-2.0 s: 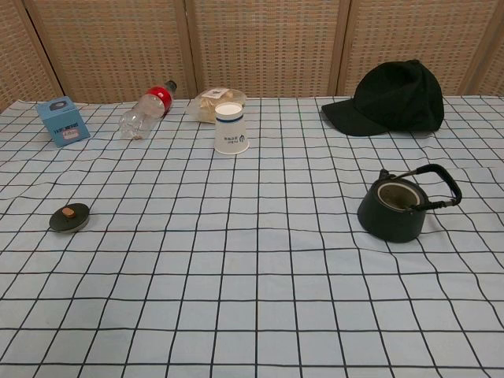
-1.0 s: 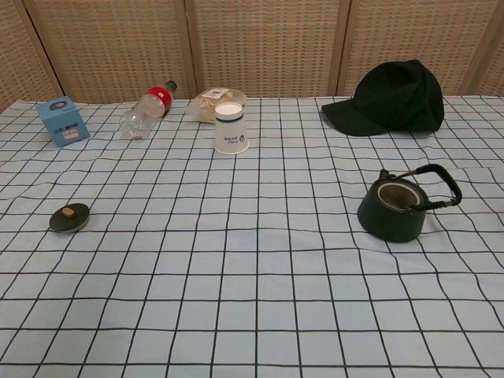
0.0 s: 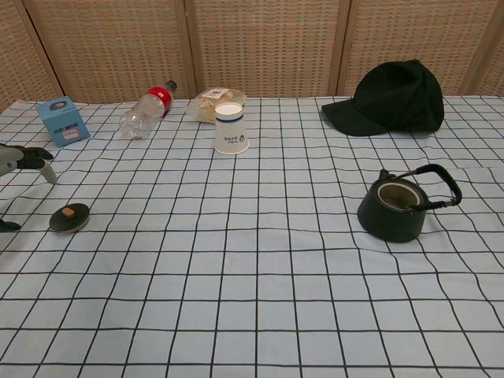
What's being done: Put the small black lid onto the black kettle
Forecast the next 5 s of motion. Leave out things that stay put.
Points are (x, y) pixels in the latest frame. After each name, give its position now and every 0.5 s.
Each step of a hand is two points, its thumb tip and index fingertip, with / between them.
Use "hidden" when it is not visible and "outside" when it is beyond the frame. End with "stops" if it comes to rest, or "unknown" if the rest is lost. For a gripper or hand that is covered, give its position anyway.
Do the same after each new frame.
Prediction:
small black lid: (69, 218) (69, 218) (77, 213) (122, 182) (206, 173) (222, 189) stops
left robot hand: (19, 228)/(54, 182) (46, 236)/(76, 197) (60, 226)/(85, 196) (108, 195)/(130, 165) (190, 181)/(213, 147) (164, 183)/(199, 117) (65, 172)/(103, 91) outside outside outside outside
right robot hand: outside outside outside outside outside outside outside outside (362, 220)/(329, 156) (278, 208)/(261, 160) (251, 197)/(239, 155)

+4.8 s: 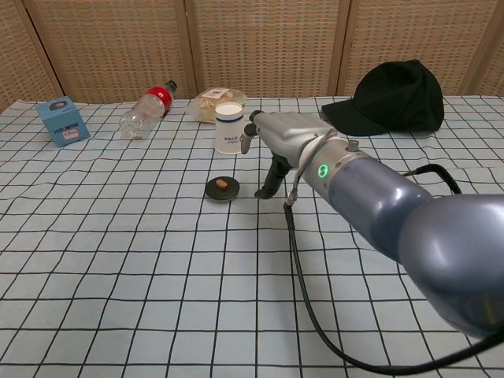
small black lid: (222, 189) (222, 189) (222, 189) (222, 189) (221, 189) (224, 183) (233, 154) (346, 139) (372, 160) (394, 180) (397, 192)
right robot hand: (257, 195)/(244, 152) (243, 201)/(230, 160) (231, 207)/(218, 168) (226, 212)/(215, 175) (223, 207)/(211, 178) (224, 200)/(213, 172) (234, 172)/(223, 141) (346, 158)/(332, 123) (372, 179)/(357, 144) (393, 198)/(378, 162) (395, 208)/(380, 167)

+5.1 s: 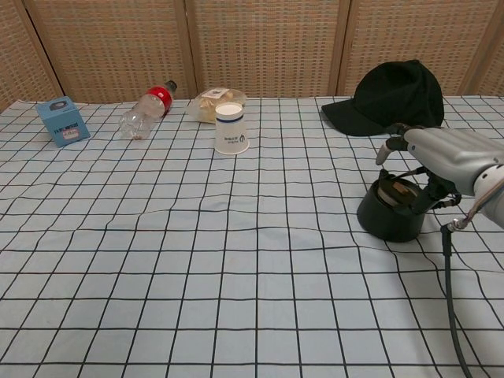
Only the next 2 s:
right robot hand: (395, 209)/(379, 164) (392, 209)/(373, 158) (400, 209)/(380, 177) (398, 215)/(379, 187) (437, 216)/(407, 149)

